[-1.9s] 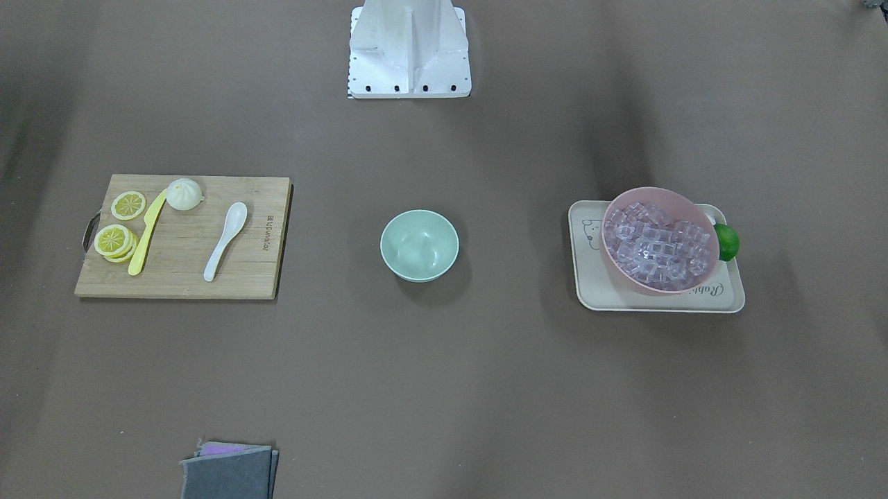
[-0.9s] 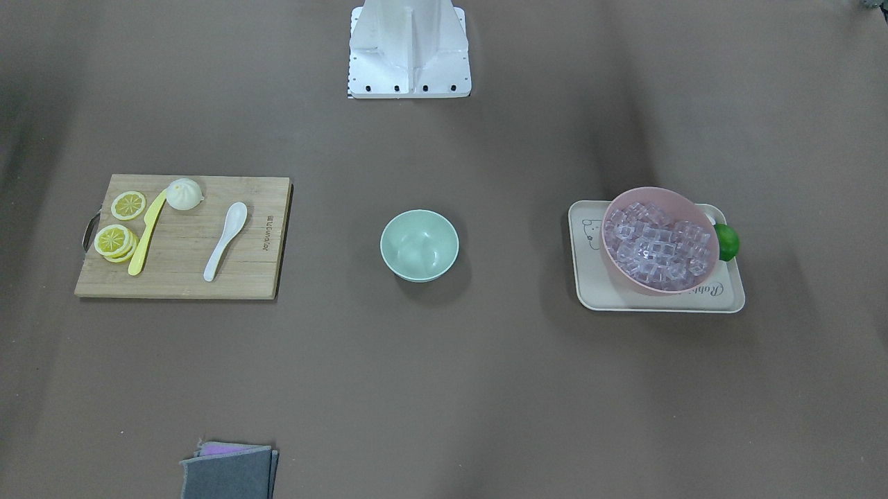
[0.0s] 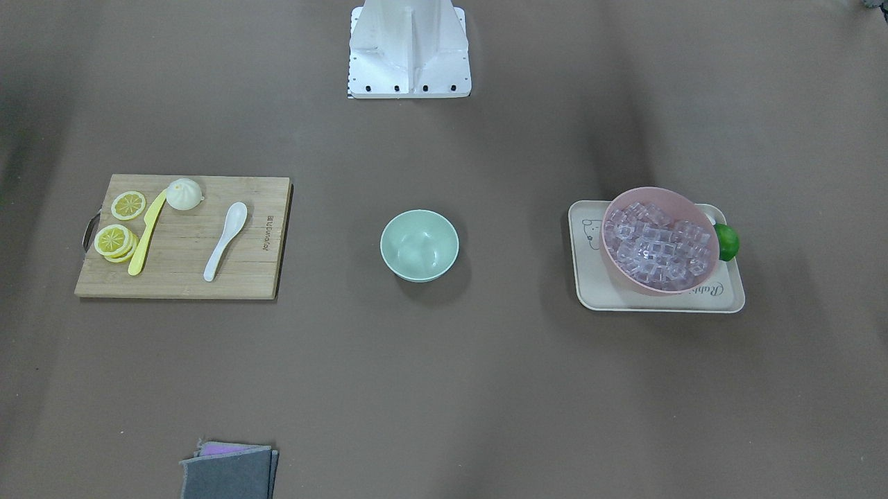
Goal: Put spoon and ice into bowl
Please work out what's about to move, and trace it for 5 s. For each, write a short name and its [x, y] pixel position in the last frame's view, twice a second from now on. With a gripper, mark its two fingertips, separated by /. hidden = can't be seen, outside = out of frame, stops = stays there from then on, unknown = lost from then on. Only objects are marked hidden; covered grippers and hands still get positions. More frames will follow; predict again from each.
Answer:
robot's left gripper: outside outside outside outside outside outside outside/[839, 160] [807, 184]/[755, 180] [737, 196]/[685, 196] [717, 198]/[665, 200] [709, 197]/[659, 199]
robot's right gripper: outside outside outside outside outside outside [15, 207]/outside [115, 228]/[63, 233] [186, 235]/[142, 236] [221, 245]/[184, 244] [234, 252]/[203, 250]

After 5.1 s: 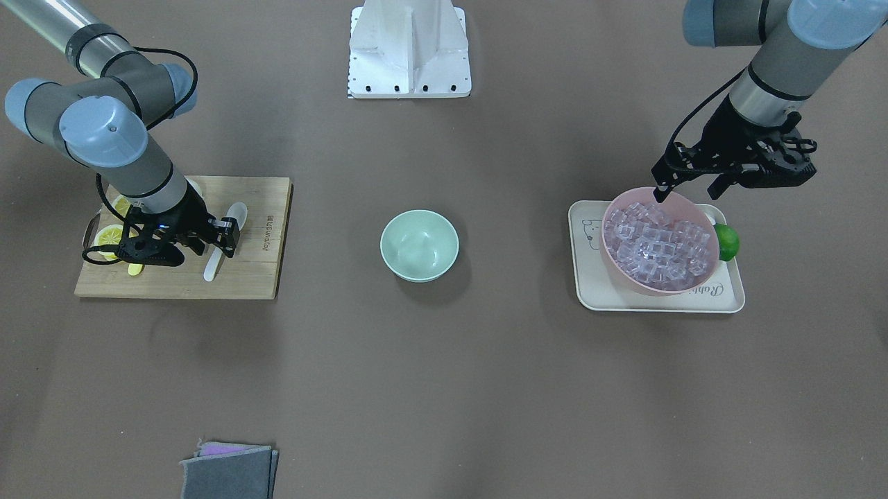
white spoon: [228, 237] [234, 237] [250, 237] [310, 237] [364, 244] [411, 250] [411, 254] stops
robot's left gripper: [709, 196]/[658, 199] [709, 197]/[659, 200] [705, 198]/[656, 201] [695, 200]/[645, 205] [692, 201]/[644, 206] [681, 199]/[633, 204] [669, 198]/[622, 205] [671, 207]/[627, 215] [670, 214]/[628, 222] stops
robot's right gripper: [236, 253]/[205, 251] [237, 254]/[226, 253] [253, 253]/[245, 253] [316, 254]/[308, 253] [390, 264]/[383, 261] [413, 263]/[400, 258] [409, 261]/[366, 247] [362, 250]/[318, 238] [342, 252]/[297, 241] [247, 246]/[200, 239] [134, 235]/[87, 232]

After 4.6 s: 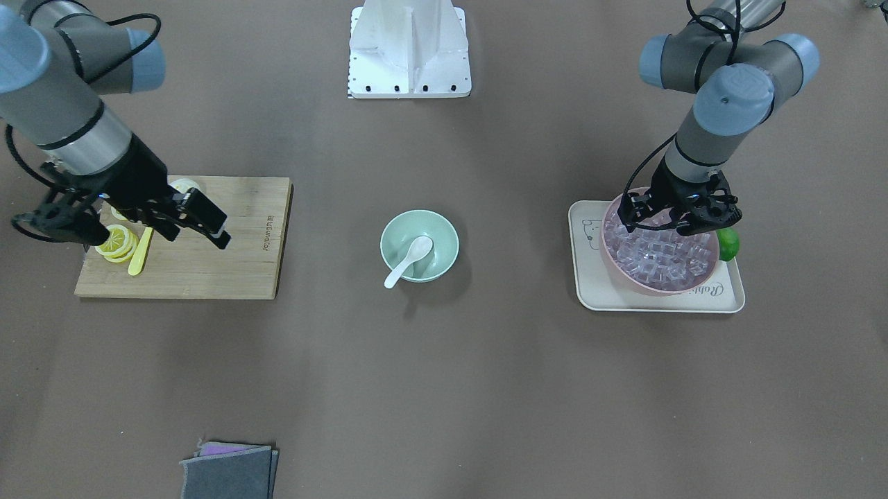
robot's left gripper: [671, 218]/[630, 227] [668, 220]/[633, 228] [668, 221]/[635, 229] [656, 228]/[651, 229] [657, 229]/[655, 229] [668, 231]/[657, 233] [677, 236]/[661, 240] [679, 232]/[651, 240] [669, 229]/[642, 235] stops
robot's right gripper: [230, 244]/[184, 237] [119, 234]/[72, 231] [66, 227]/[19, 226] [56, 226]/[10, 224] [53, 225]/[7, 223] [52, 225]/[6, 223] [50, 224]/[4, 222] [36, 220]/outside [2, 209]/outside outside outside

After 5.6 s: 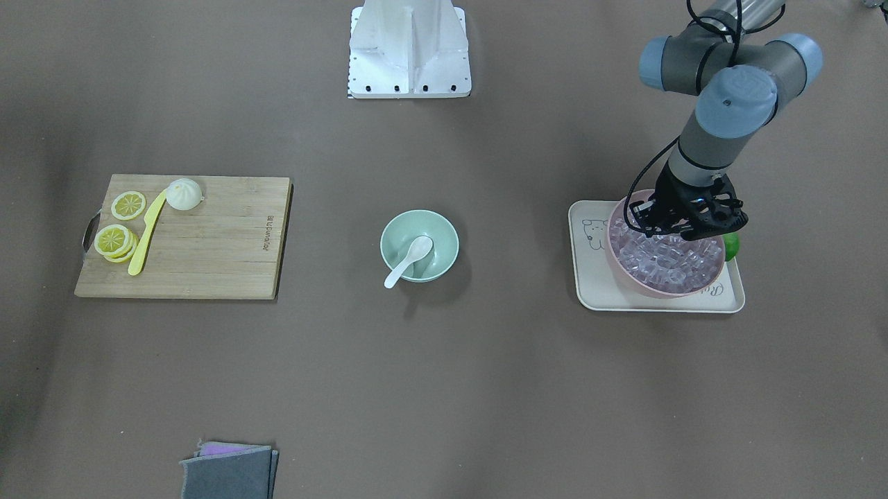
clear ice cube: [649, 233] [588, 231] [527, 230] [475, 229] hidden hidden [434, 248] stops
robot's left gripper: [661, 230]/[648, 232] [650, 218]/[636, 220] [569, 220]/[555, 222] [466, 225]/[453, 227] [451, 239]/[414, 243] [561, 229]/[508, 230] [731, 205]/[669, 202] outside/[857, 155] outside outside/[887, 128] outside

